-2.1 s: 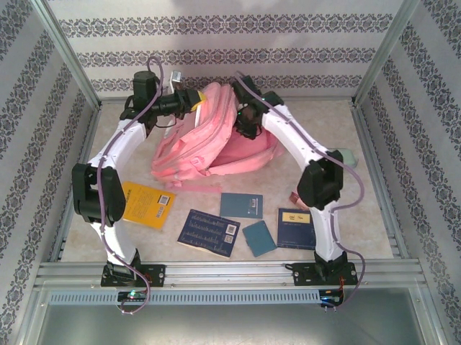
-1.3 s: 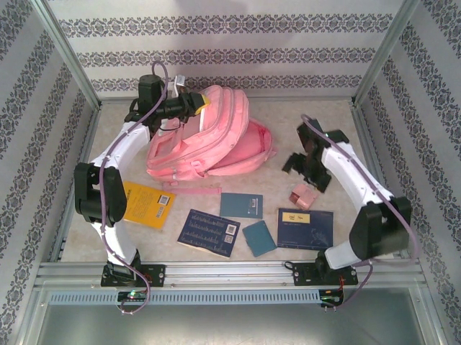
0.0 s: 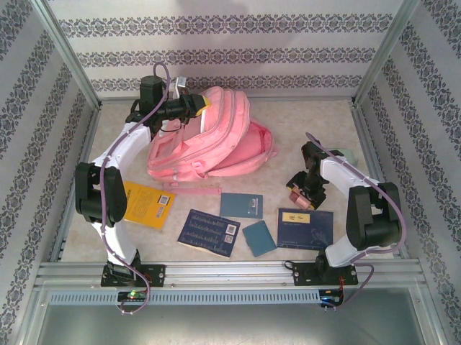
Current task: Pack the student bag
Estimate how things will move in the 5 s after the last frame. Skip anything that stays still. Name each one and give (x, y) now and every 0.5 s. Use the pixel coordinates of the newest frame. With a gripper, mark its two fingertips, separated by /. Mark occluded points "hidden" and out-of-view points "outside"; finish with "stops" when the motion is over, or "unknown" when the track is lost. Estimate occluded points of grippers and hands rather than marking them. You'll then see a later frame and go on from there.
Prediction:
pink backpack: (211, 137) (211, 136) (224, 138) (225, 137) (226, 137) (227, 138) (221, 140) (215, 142) stops
small pink pencil sharpener: (303, 196) (306, 171) (273, 137) (242, 149) hidden hidden hidden hidden hidden hidden hidden
mint green case: (332, 158) (332, 158) (332, 158) (332, 158) (332, 158) (332, 158) (332, 158) (332, 158) (332, 158) (332, 157) (326, 149)
robot's left gripper: (210, 103)/(210, 103) (212, 101)/(212, 101) (219, 99)/(219, 99) (219, 93)/(219, 93) (218, 92)/(218, 92) (213, 101)/(213, 101) (211, 106)/(211, 106) (211, 107)/(211, 107) (213, 110)/(213, 110) stops
robot's right gripper: (294, 191)/(309, 204) (296, 166)/(312, 179) (259, 129)/(273, 142) (213, 139)/(226, 154) (202, 136)/(218, 153) (230, 134)/(251, 148) (289, 131)/(311, 148) (324, 141)/(332, 163) (323, 143)/(328, 165) (321, 148)/(325, 168) (319, 150)/(325, 165)

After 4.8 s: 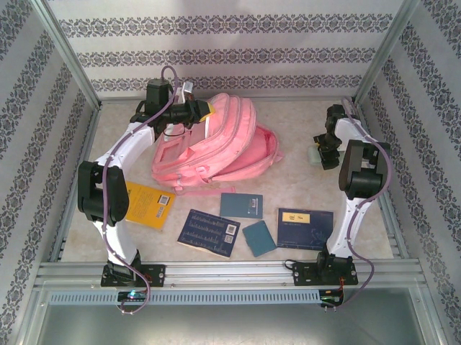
pink backpack: (215, 143) (222, 143) (226, 142) (228, 141) (230, 142) (230, 145) (225, 146) stops
mint green case: (333, 155) (316, 142) (290, 136) (266, 139) hidden hidden hidden hidden hidden hidden hidden
small teal wallet: (259, 239) (259, 239) (259, 239) (259, 239) (259, 239) (259, 239) (259, 239) (259, 239) (259, 239) (261, 237) (276, 191)
robot's left gripper: (213, 111)/(213, 111) (222, 109)/(222, 109) (226, 102)/(226, 102) (230, 100)/(230, 100) (226, 99)/(226, 99) (220, 106)/(220, 106) (218, 112)/(218, 112) stops
robot's right gripper: (320, 149)/(325, 166) (307, 136)/(317, 151) (281, 138)/(295, 149) (244, 143)/(260, 151) (227, 140)/(247, 150) (251, 139)/(275, 146) (249, 213)/(274, 202) (245, 239)/(268, 227) (248, 245)/(271, 234) (249, 244)/(268, 235) (263, 184)/(282, 186)

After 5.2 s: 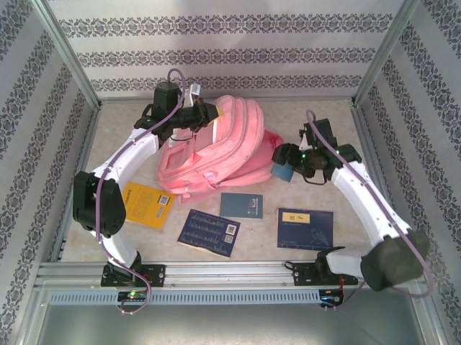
small teal wallet: (285, 164) (266, 141) hidden hidden hidden hidden hidden hidden hidden hidden hidden
navy book with yellow label: (305, 229) (305, 229) (305, 229) (305, 229) (305, 229) (305, 229) (304, 230) (295, 219) stops
robot's left gripper: (221, 113)/(221, 113) (224, 107)/(224, 107) (220, 100)/(220, 100) (214, 100)/(215, 100) (213, 105)/(213, 105) (219, 112)/(219, 112) (220, 115)/(225, 112) (231, 128)/(239, 124) (268, 182)/(269, 182) (269, 216)/(269, 216) (267, 228)/(267, 228)
robot's right gripper: (276, 158)/(292, 167) (252, 129)/(266, 143) (217, 126)/(231, 145) (234, 128)/(252, 144) (257, 159)/(281, 169) (275, 191)/(301, 199) (271, 211)/(294, 223) (264, 198)/(284, 214) (287, 168)/(306, 185) (294, 180)/(315, 194) (296, 188)/(317, 203)

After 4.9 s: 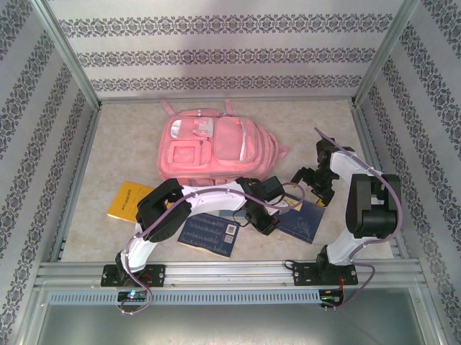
navy book with yellow label: (293, 216) (299, 215) (301, 215) (300, 216) (290, 216) (290, 216) (281, 213) stops
robot's left gripper: (269, 232)/(269, 232) (271, 216)/(271, 216) (274, 203)/(276, 204) (260, 195)/(262, 196) (259, 198)/(261, 198) (259, 203)/(259, 203) (254, 209)/(255, 209) stops
robot's right gripper: (296, 187)/(317, 202) (296, 191)/(316, 206) (302, 189)/(321, 206) (300, 201)/(321, 218) (286, 213)/(309, 227) (290, 212)/(310, 224) (283, 207)/(297, 215) (282, 206)/(291, 212) (283, 206)/(289, 210) (277, 206)/(284, 211) (281, 211)/(282, 212)

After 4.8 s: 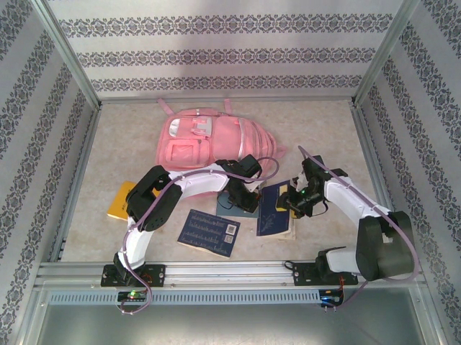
navy book with yellow label: (276, 211) (285, 208) (269, 188) (254, 169) (243, 156) (237, 145) (235, 147) (242, 150) (249, 153) (274, 166) (286, 172)
robot's left gripper: (252, 211)/(253, 211) (247, 207)/(251, 208) (243, 182)/(259, 180) (235, 166)/(249, 159) (233, 149)/(239, 138) (233, 142)/(235, 134) (227, 144)/(230, 137) (226, 143)/(229, 136) (225, 146)/(229, 138) (218, 133)/(234, 125) (238, 139)/(248, 136)
robot's right gripper: (277, 209)/(283, 213) (286, 207)/(287, 207) (277, 187)/(278, 187) (259, 172)/(260, 172) (246, 148)/(246, 149) (247, 148)/(247, 148) (246, 145)/(258, 156) (241, 134)/(244, 142) (244, 142)/(244, 142) (282, 157)/(283, 158) (305, 169)/(307, 170)

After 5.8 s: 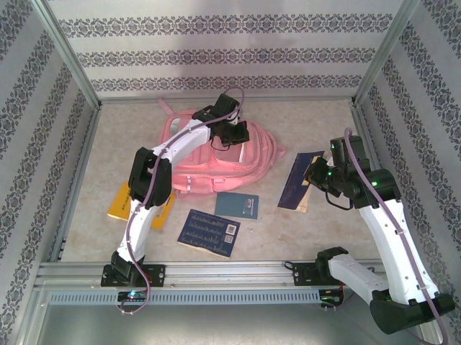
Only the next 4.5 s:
pink backpack: (217, 151) (218, 151) (220, 149) (220, 147) (221, 144) (227, 142) (227, 145) (227, 148) stops
navy book with yellow label: (300, 181) (300, 173) (276, 160) (243, 147) hidden hidden hidden hidden hidden hidden
robot's left gripper: (246, 140)/(247, 140) (242, 132)/(242, 132) (223, 118)/(223, 118) (225, 112)/(225, 112) (224, 109)/(225, 108) (223, 103)/(224, 103) (228, 108)/(229, 107) (216, 151)/(226, 146) (209, 194)/(219, 191) (213, 200)/(222, 198)
robot's right gripper: (309, 174)/(311, 175) (311, 170)/(313, 171) (286, 148)/(287, 150) (243, 140)/(244, 141) (224, 126)/(230, 137) (261, 122)/(273, 133) (273, 175)/(288, 183) (263, 197)/(276, 203) (251, 201)/(263, 207) (249, 203)/(259, 209)

